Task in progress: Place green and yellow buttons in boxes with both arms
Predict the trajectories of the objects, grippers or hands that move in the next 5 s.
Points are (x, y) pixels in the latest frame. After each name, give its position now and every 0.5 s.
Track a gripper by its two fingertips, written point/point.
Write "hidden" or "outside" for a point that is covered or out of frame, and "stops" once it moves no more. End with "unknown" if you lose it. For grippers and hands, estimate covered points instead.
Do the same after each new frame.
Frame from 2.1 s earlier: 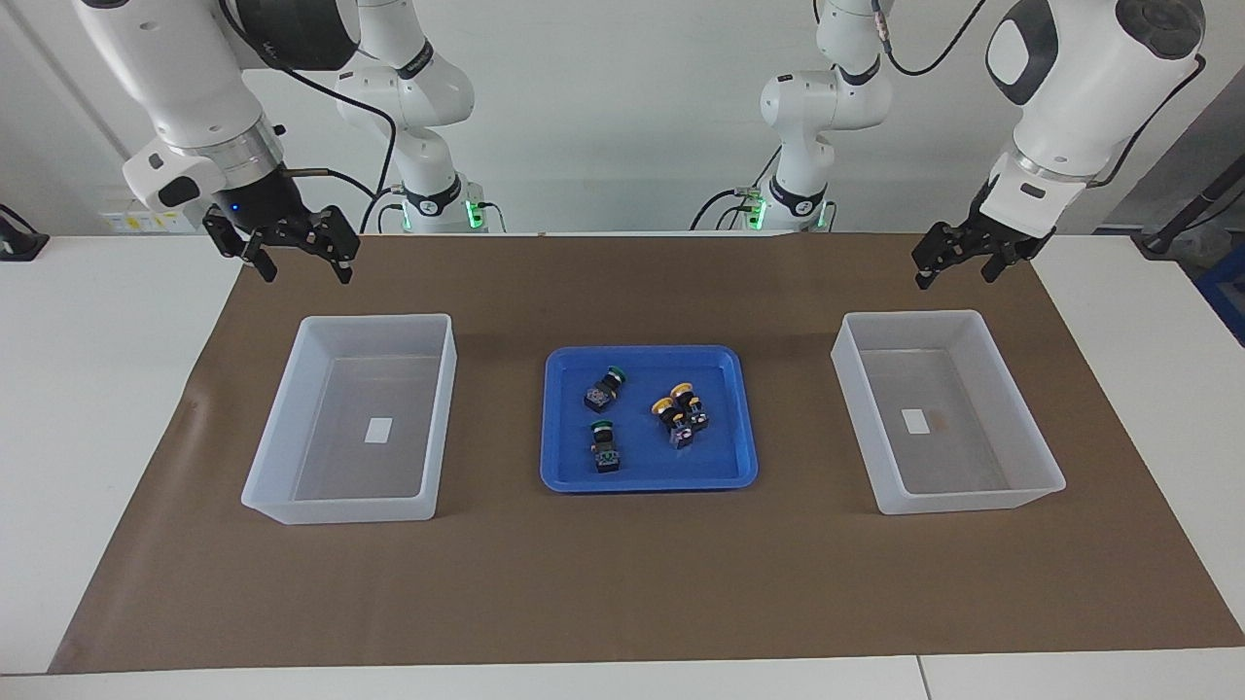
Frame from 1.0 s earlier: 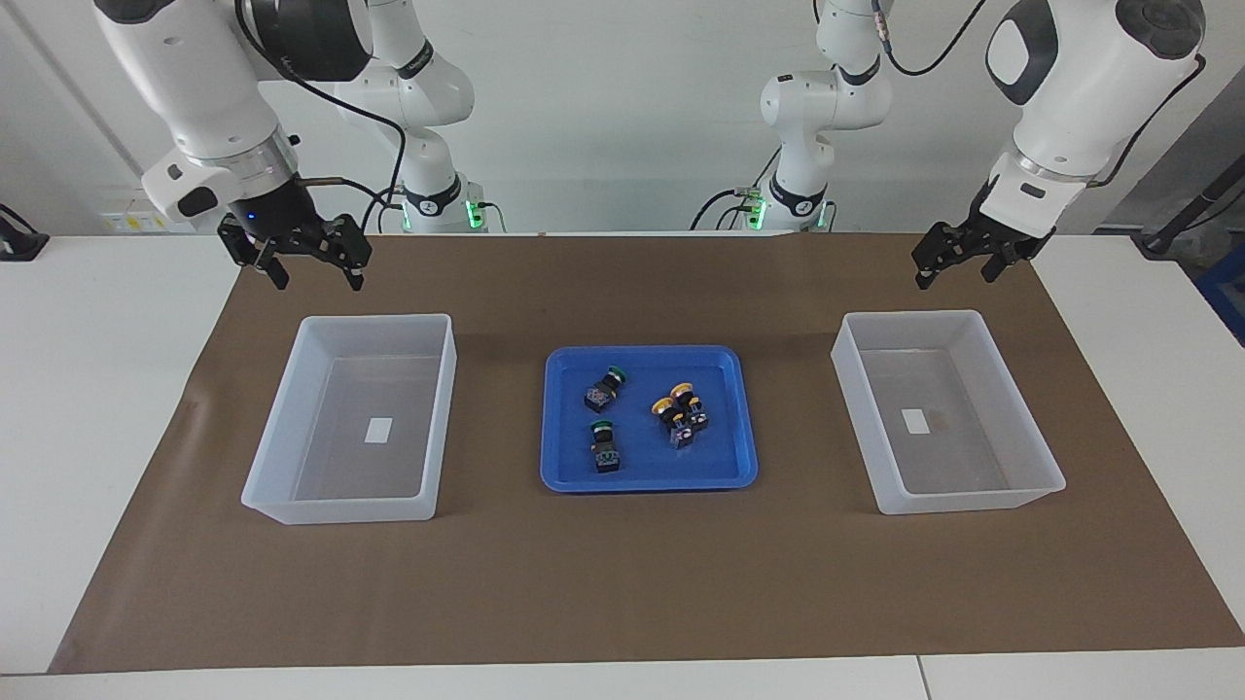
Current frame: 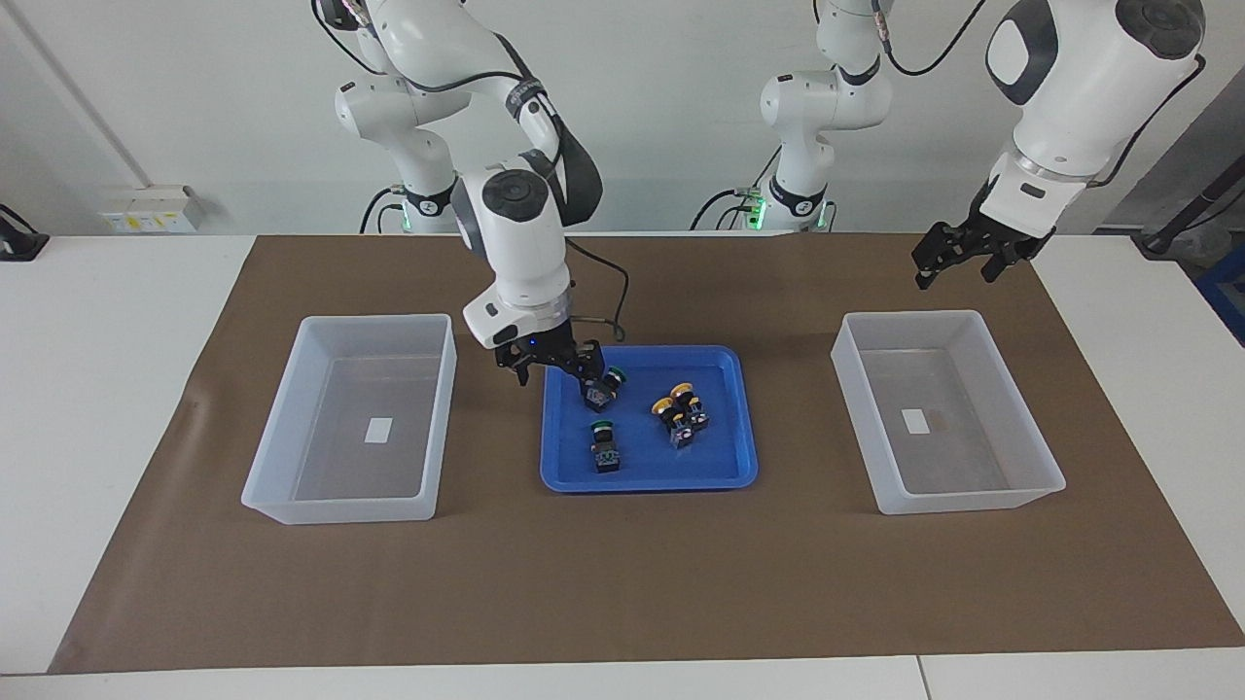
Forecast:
green push button: (603, 391) (603, 391) (603, 391) (603, 391) (529, 395) (422, 401) (363, 428) (361, 441) stops
robot's left gripper: (926, 283)/(988, 276) (926, 283)/(988, 276) (926, 283)/(988, 276) (926, 283)/(988, 276) (926, 283)/(988, 276) (918, 287)/(980, 281) (820, 331)/(877, 325) (745, 377)/(798, 371) (708, 404)/(759, 399) (677, 411)/(723, 405) (684, 411)/(717, 406)
robot's right gripper: (525, 382)/(581, 391) (569, 379)/(616, 397) (575, 383)/(622, 399) (592, 391)/(614, 399) (564, 374)/(587, 382) (415, 382)/(444, 384) (349, 431)/(377, 430) (346, 440)/(382, 439) (335, 426)/(395, 423) (407, 408)/(468, 395) (504, 432)/(560, 413)

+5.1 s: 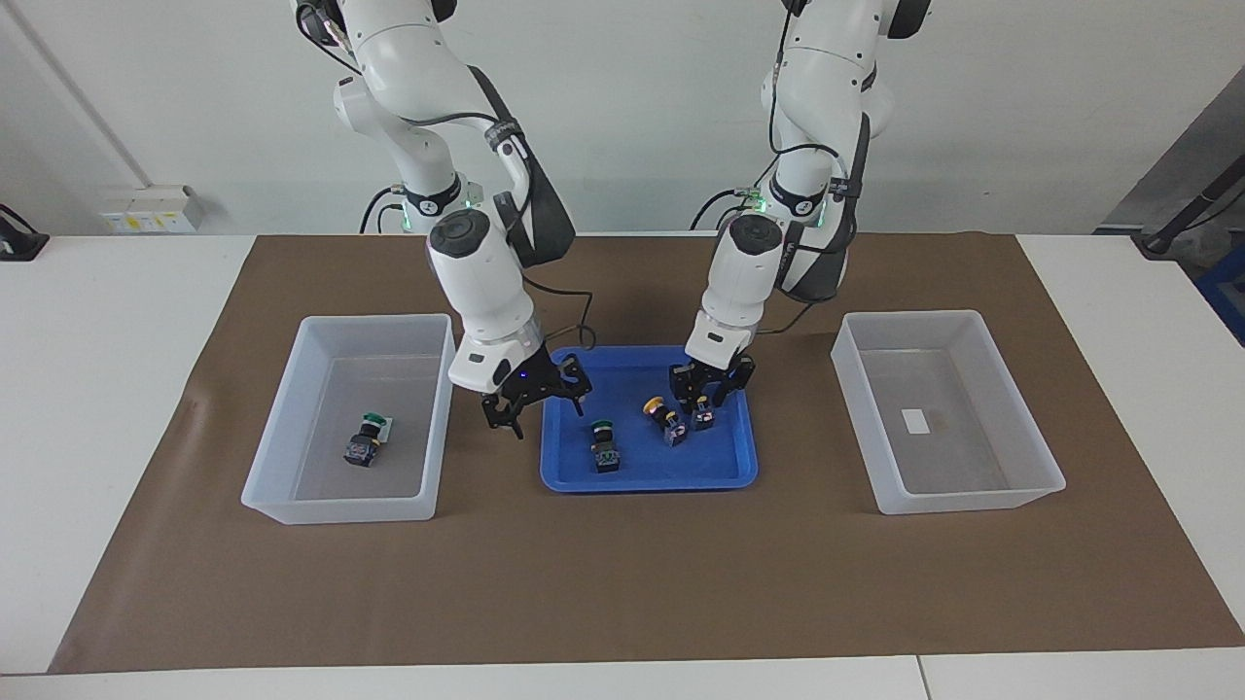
green push button: (605, 447) (605, 447) (602, 446) (561, 432) (437, 401) (407, 407) stops
yellow push button: (698, 406) (714, 410) (857, 409) (949, 413) (921, 417) stops
yellow push button: (665, 420) (665, 420) (665, 420) (665, 420) (665, 420) (665, 420) (665, 420) (665, 420) (665, 420) (665, 420) (705, 421)
robot's left gripper: (685, 411)/(715, 406) (700, 415)/(716, 411) (853, 406)/(869, 399) (941, 417)/(960, 414) (909, 419)/(937, 416) (927, 396)/(979, 391) (782, 401)/(823, 381) (680, 413)/(713, 392) (659, 435)/(688, 415) (652, 426)/(668, 417) (663, 426)/(675, 417)
robot's right gripper: (523, 435)/(577, 415) (579, 439)/(626, 416) (593, 436)/(614, 428) (562, 420)/(586, 413) (425, 384)/(450, 375) (391, 397)/(414, 388) (383, 403)/(421, 390) (346, 406)/(406, 388) (376, 356)/(439, 350) (348, 293)/(418, 292) (309, 258)/(381, 261)

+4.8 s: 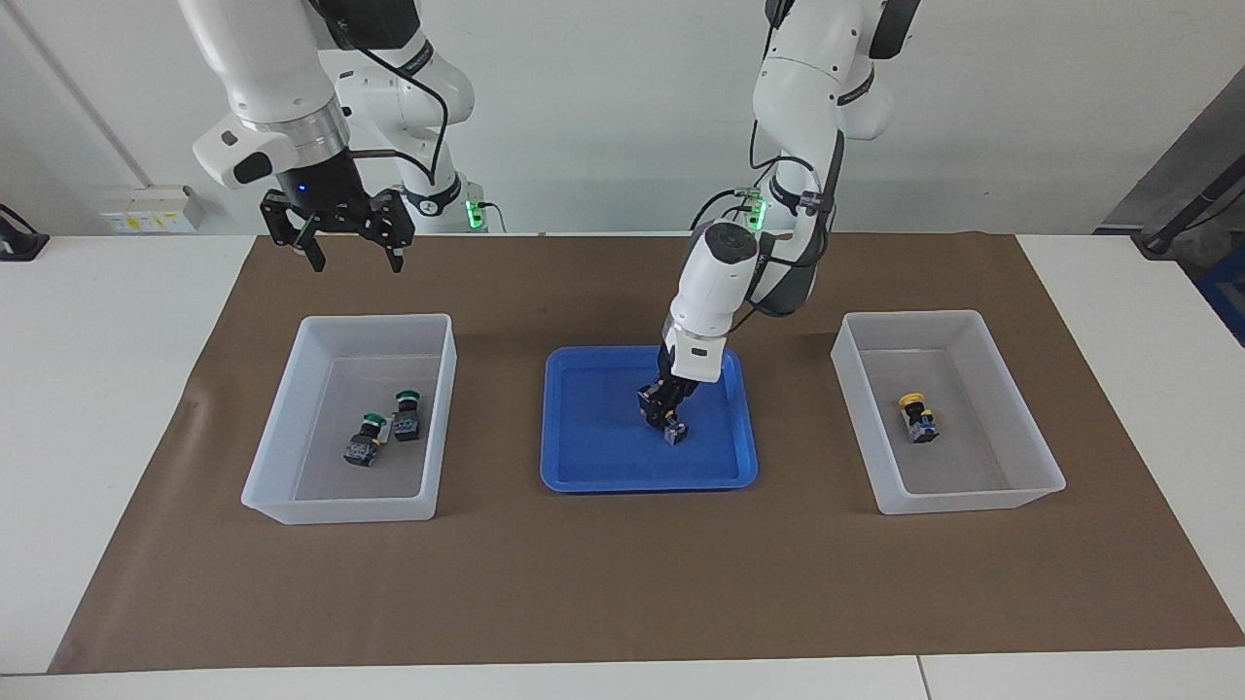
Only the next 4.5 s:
yellow push button: (665, 420) (746, 422) (896, 414) (970, 406) (963, 416) stops
robot's left gripper: (653, 425)/(665, 418) (725, 427)/(737, 417) (889, 404)/(904, 397) (967, 401)/(984, 398) (963, 399)/(985, 397) (974, 378)/(1022, 375) (963, 305)/(1023, 306) (899, 248)/(965, 252) (919, 226)/(986, 229) (923, 231)/(989, 233)
robot's right gripper: (322, 266)/(394, 267) (309, 259)/(381, 261) (305, 260)/(378, 261) (292, 261)/(365, 261) stops

